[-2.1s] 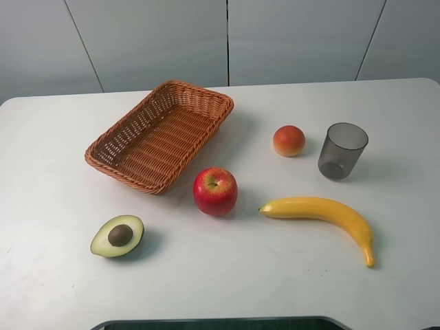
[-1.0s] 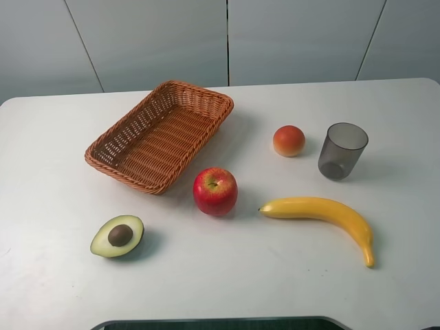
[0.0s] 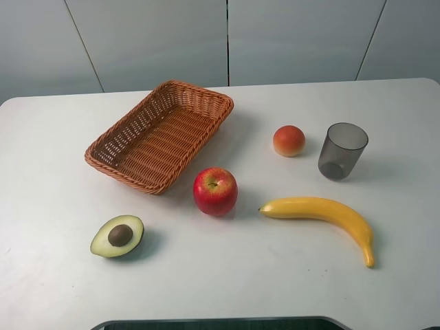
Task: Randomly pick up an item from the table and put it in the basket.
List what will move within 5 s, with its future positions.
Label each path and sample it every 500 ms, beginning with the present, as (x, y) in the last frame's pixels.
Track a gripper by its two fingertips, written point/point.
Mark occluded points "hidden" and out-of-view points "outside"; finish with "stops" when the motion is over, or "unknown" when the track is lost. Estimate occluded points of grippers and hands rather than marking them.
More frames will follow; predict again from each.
black robot gripper: outside outside outside outside (315, 109)/(309, 97) (278, 145)/(270, 136) (241, 178)/(235, 169) (220, 202)/(224, 184) (207, 200)/(221, 178) (203, 202)/(221, 176) (203, 208)/(223, 179)

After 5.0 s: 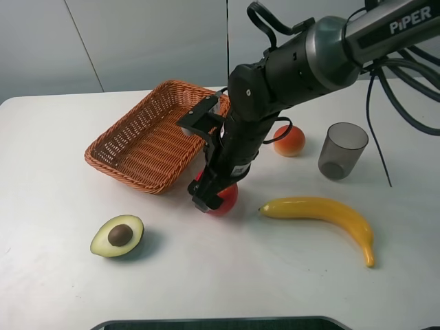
red apple: (215, 192) (220, 188) (227, 178) (234, 169) (223, 143) (188, 103) (170, 92) (172, 98) (174, 105) (178, 107) (182, 106)
black robot gripper: (203, 208)/(223, 179) (207, 205)/(227, 177) (213, 195)/(234, 167) (219, 186)/(242, 157) (207, 159)/(232, 131) (171, 117)/(199, 91) (152, 106)/(180, 79) (153, 108)/(182, 82) (155, 111)/(185, 85) (224, 110)/(246, 88) (338, 108)/(346, 91)

